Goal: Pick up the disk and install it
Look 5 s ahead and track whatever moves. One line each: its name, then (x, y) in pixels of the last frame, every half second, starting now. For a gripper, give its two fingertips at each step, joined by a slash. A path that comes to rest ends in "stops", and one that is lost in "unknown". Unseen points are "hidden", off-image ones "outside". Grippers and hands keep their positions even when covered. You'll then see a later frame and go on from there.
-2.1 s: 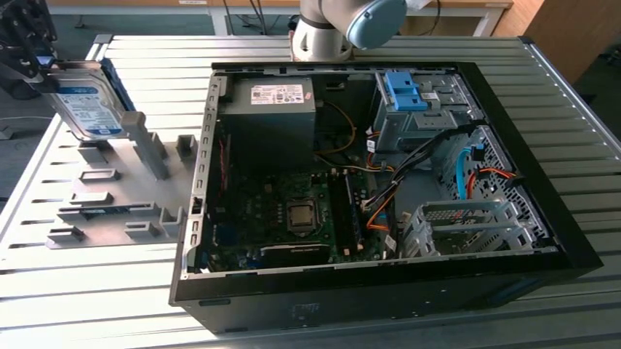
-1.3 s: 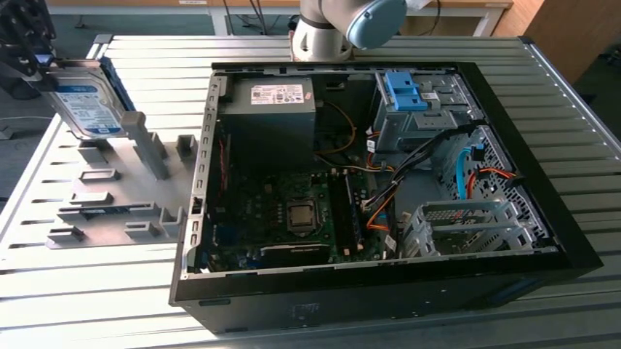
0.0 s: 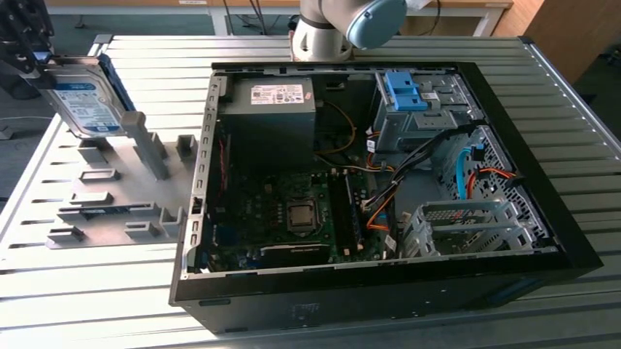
hard disk in blue caddy: (86, 96) (86, 95) (85, 94) (84, 93) (83, 93) (83, 92) (82, 91) (82, 90) (81, 89) stops
gripper: (61, 80)/(54, 92) (60, 79)/(53, 91) (59, 77)/(52, 90) (58, 76)/(51, 89) (58, 75)/(51, 88) (57, 74)/(50, 87) (56, 73)/(49, 86) (55, 71)/(48, 84) (54, 70)/(47, 83) stops

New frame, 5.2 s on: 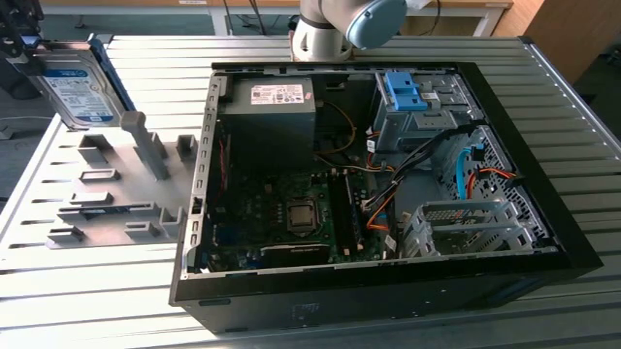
hard disk in blue caddy: (79, 85) (78, 84) (77, 82) (76, 81) (75, 79) (74, 78) (74, 77) (72, 75) (72, 74) stops
gripper: (52, 66)/(44, 79) (50, 64)/(43, 77) (49, 63)/(41, 76) (48, 62)/(40, 74) (47, 60)/(39, 73) (46, 59)/(39, 72) (46, 58)/(38, 70) (45, 56)/(37, 69) (44, 55)/(35, 68) stops

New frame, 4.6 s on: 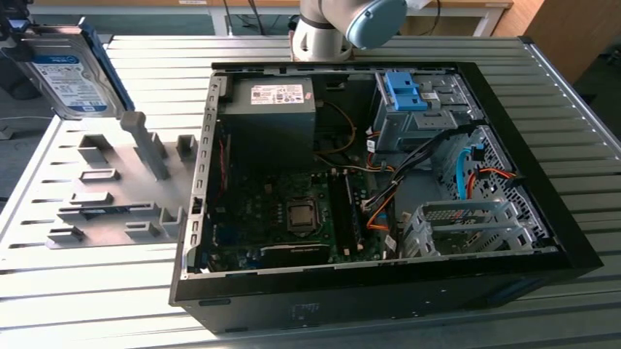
hard disk in blue caddy: (70, 72) (69, 71) (68, 69) (66, 66) (63, 62) (60, 58) (56, 52) (54, 49) (52, 47) stops
gripper: (42, 53)/(34, 66) (41, 51)/(33, 64) (39, 49)/(31, 62) (37, 45)/(29, 58) (34, 41)/(25, 54) (31, 37)/(22, 49) (27, 30)/(17, 43) (23, 26)/(14, 39) (22, 24)/(13, 37) stops

